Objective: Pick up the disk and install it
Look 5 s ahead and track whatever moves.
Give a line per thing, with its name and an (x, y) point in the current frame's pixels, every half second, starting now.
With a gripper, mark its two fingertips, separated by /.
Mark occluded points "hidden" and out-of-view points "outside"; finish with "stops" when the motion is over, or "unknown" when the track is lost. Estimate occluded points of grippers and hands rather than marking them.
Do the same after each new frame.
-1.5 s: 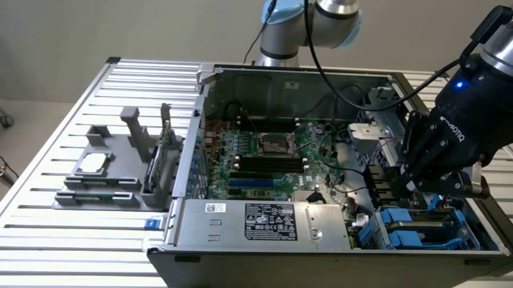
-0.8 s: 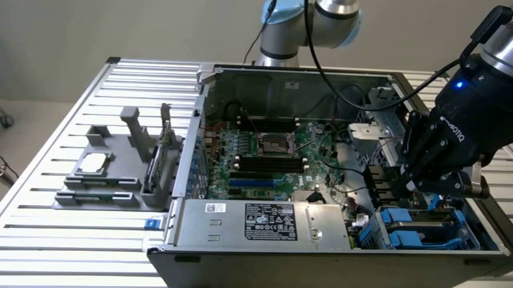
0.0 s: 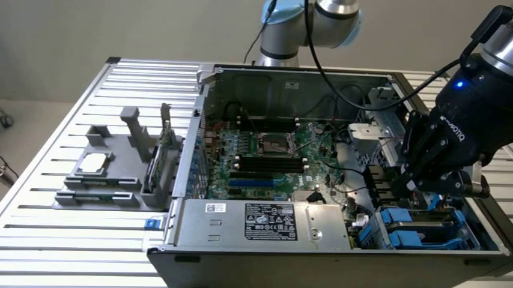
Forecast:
gripper: (401, 192)/(400, 192) (401, 189)/(401, 188) (405, 188)/(403, 182) (415, 189)/(407, 172) (421, 186)/(411, 167) (427, 185)/(417, 167) (434, 188)/(423, 169) (437, 188)/(426, 169) (442, 188)/(430, 170) stops

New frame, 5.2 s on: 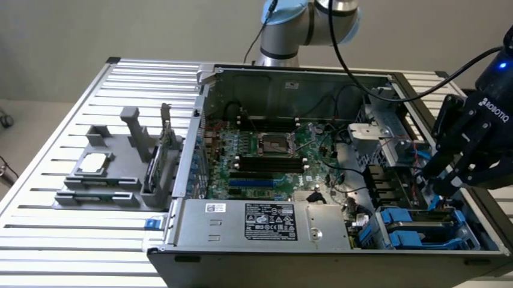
gripper: (443, 192)/(431, 173) (441, 190)/(432, 177) (438, 187)/(434, 181) (438, 187)/(434, 181) (433, 186)/(429, 180) (429, 185)/(425, 179) (430, 186)/(426, 181) (427, 188)/(425, 183) stops

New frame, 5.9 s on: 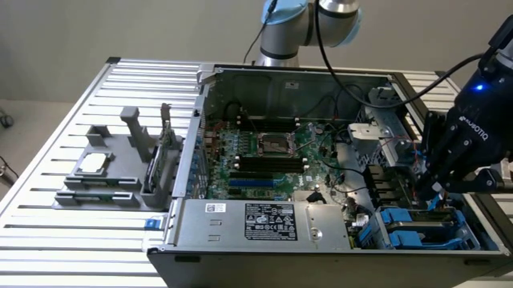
gripper: (426, 194)/(423, 190) (425, 196)/(423, 192) (425, 200)/(423, 196) (425, 202)/(423, 198) (425, 204)/(423, 200) stops

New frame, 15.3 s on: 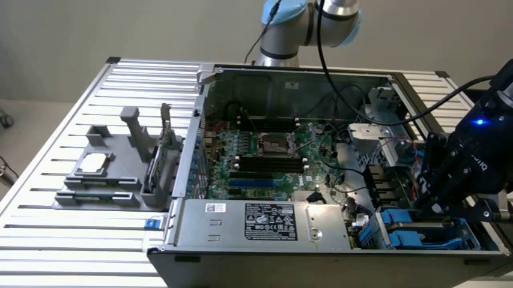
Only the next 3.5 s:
gripper: (426, 213)/(423, 208) (425, 214)/(423, 210) (425, 214)/(423, 210) (425, 215)/(423, 210) (427, 217)/(422, 206) (433, 217)/(424, 199) (435, 212)/(425, 194) (429, 206)/(421, 190)

